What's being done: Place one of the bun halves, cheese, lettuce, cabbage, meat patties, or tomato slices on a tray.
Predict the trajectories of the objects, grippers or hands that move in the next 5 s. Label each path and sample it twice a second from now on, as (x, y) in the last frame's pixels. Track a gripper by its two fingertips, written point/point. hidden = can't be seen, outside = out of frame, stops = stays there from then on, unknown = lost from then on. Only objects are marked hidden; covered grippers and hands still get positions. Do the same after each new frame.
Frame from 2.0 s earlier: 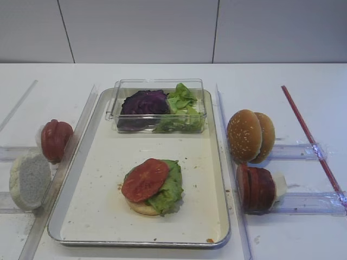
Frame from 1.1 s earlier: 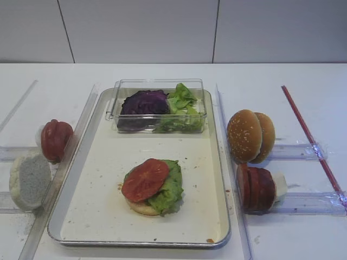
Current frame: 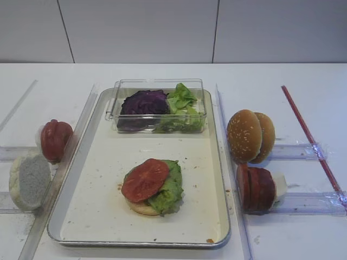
robot's right gripper: outside outside outside outside outside outside outside (317, 118)/outside (264, 136)/(293, 137) (236, 158)/(263, 157) (234, 173)/(259, 172)

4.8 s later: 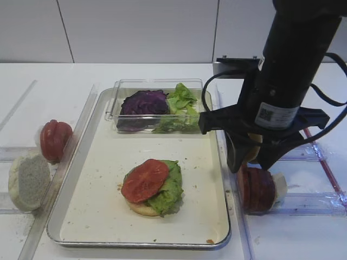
round pink meat slice: (243, 187) (243, 187) (243, 187) (243, 187) (243, 187) (246, 187) (246, 186) (244, 178) (241, 167) (236, 161) (233, 164)
robot's right gripper: (234, 169)/(260, 167) (234, 176)/(256, 175) (227, 162)/(248, 161) (227, 162)/(248, 161) (233, 170)/(248, 170) (238, 174)/(250, 174) (244, 173)/(250, 172) (243, 164)/(248, 164) (242, 150)/(247, 150) (236, 144)/(241, 144) (226, 144)/(231, 144)

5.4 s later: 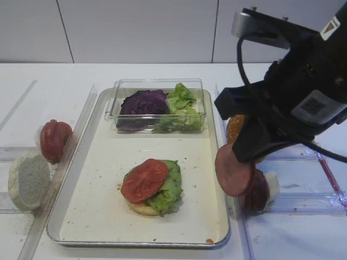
round pink meat slice: (235, 170) (225, 194) (200, 178) (175, 162) (163, 158) (148, 151) (149, 158) (151, 163) (151, 168) (152, 173) (153, 175)
robot's right gripper: (238, 153)/(243, 153) (231, 180)/(236, 180) (231, 138)/(235, 139) (189, 144)/(192, 146) (178, 141)/(180, 144) (166, 137)/(168, 140) (164, 142)/(167, 145) (166, 156)/(168, 159) (165, 154)/(167, 157) (165, 159)/(168, 163) (156, 145)/(174, 171)

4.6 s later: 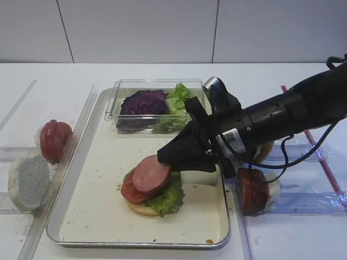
robot's right gripper: (163, 156)/(169, 165) (156, 143)/(174, 169) (157, 132)/(179, 153) (161, 98)/(186, 116) (176, 81)/(204, 97) (195, 60)/(227, 73) (258, 59)/(295, 59) (297, 105)/(337, 97) (338, 102)/outside outside outside

